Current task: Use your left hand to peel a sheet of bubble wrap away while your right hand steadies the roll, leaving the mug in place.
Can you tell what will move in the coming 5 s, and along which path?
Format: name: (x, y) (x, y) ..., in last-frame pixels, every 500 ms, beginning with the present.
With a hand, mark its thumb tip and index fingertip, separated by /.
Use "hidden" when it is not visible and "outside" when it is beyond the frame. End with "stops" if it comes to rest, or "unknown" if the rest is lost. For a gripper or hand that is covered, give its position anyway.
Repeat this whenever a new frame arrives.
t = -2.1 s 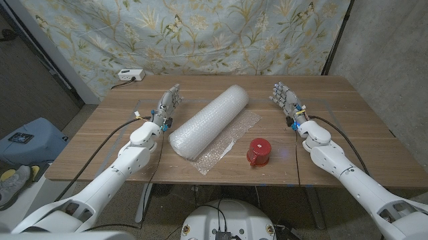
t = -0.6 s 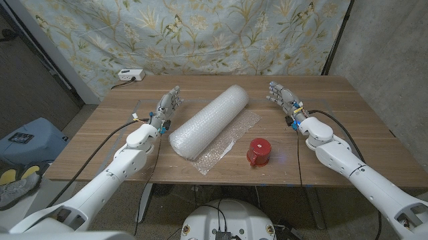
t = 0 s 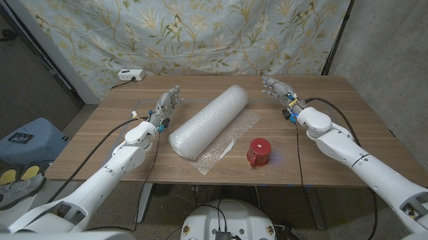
right hand: (264, 79)/(262, 77) (257, 79)/(254, 74) (245, 77)/(242, 72) (235, 80)/(234, 73) (228, 86)/(227, 76) (223, 94)/(219, 81) (218, 102)/(211, 85) (215, 109)/(204, 91) (214, 113)/(200, 95) (212, 116)/(195, 98) (211, 118)/(193, 102)

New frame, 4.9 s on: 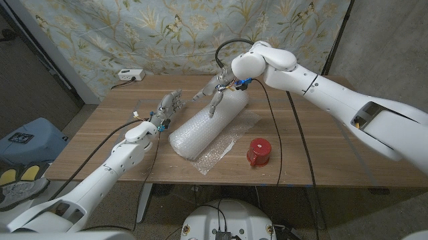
left hand: (180, 90)/(182, 93) (181, 93)/(182, 97) (182, 93)/(184, 96) (183, 93)/(185, 96) (185, 93)/(187, 97) (187, 93)/(189, 97) (188, 93)/(190, 97) (189, 93)/(191, 97) (191, 94)/(193, 98) (193, 95)/(195, 98) (194, 96)/(196, 98)
right hand: (211, 117)/(193, 101) (212, 120)/(193, 106) (215, 120)/(197, 107) (217, 119)/(198, 107) (217, 120)/(199, 108) (217, 122)/(199, 110) (217, 124)/(199, 112) (217, 126)/(199, 113) (215, 126)/(196, 112) (212, 125)/(196, 111) (210, 124)/(196, 110)

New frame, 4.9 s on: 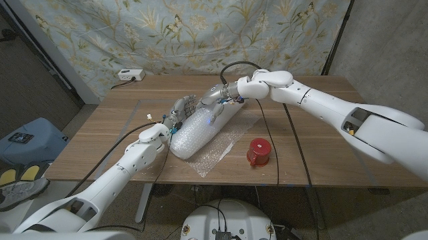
bubble wrap roll: (210, 125) (210, 125) (211, 123) (213, 122) (215, 121) (219, 117) (223, 114) stops
left hand: (194, 96)/(196, 98) (195, 96)/(197, 98) (195, 96)/(198, 98) (191, 93)/(194, 94) (187, 89)/(190, 91) (185, 87)/(187, 91) (184, 87)/(186, 90) (184, 86)/(186, 88) (184, 86)/(187, 89) stops
right hand: (210, 124)/(196, 110) (211, 122)/(198, 108) (212, 119)/(200, 107) (215, 117)/(204, 103) (217, 115)/(209, 100) (220, 112)/(212, 96) (224, 107)/(217, 91) (223, 109)/(215, 94) (224, 113)/(211, 98) (225, 117)/(211, 101) (224, 118)/(210, 103)

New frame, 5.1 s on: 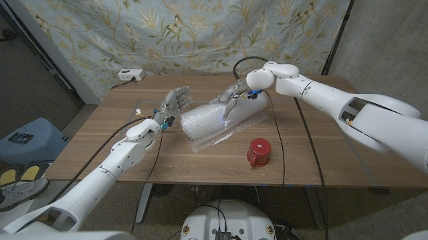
bubble wrap roll: (224, 117) (223, 117) (223, 118) (223, 118) (225, 117) (227, 116) (230, 116) (232, 113) (233, 110) (235, 108) (236, 107)
right hand: (224, 119)/(209, 103) (222, 122)/(209, 105) (221, 123)/(207, 106) (218, 121)/(208, 105) (219, 119)/(212, 104) (222, 118)/(215, 102) (225, 116)/(219, 101) (225, 113)/(222, 98) (225, 110)/(224, 95) (226, 107)/(227, 92) (227, 105)/(230, 90)

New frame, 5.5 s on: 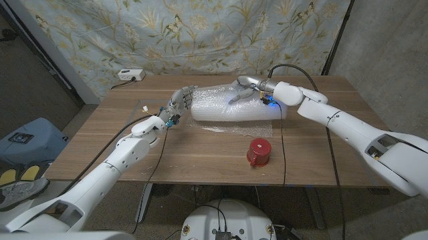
bubble wrap roll: (238, 105) (241, 105) (243, 104) (246, 103) (247, 102) (249, 101) (250, 100) (252, 98) (254, 97) (255, 94) (253, 92)
left hand: (197, 87)/(198, 90) (197, 87)/(199, 90) (198, 87)/(199, 90) (198, 87)/(200, 89) (200, 87)/(202, 89) (201, 87)/(204, 90) (201, 87)/(205, 90) (201, 87)/(205, 90) (200, 88)/(205, 90) (201, 89)/(206, 91) (207, 90)/(212, 93)
right hand: (229, 103)/(232, 89) (232, 101)/(236, 87) (235, 99)/(241, 85) (239, 97)/(245, 84) (241, 95)/(248, 82) (243, 92)/(251, 79) (245, 87)/(254, 76) (248, 85)/(258, 75) (252, 83)/(261, 75) (254, 80)/(263, 74) (252, 77)/(263, 73)

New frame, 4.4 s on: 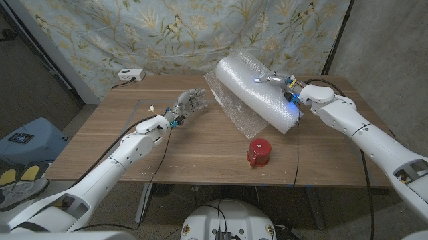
bubble wrap roll: (255, 95) (253, 92) (252, 89) (251, 87) (250, 87) (249, 87) (250, 88) (250, 88) (252, 89) (253, 89) (255, 91)
left hand: (200, 89)/(205, 91) (206, 90)/(210, 93) (212, 90)/(216, 95) (217, 90)/(221, 97) (221, 92)/(224, 98) (223, 94)/(227, 99) stops

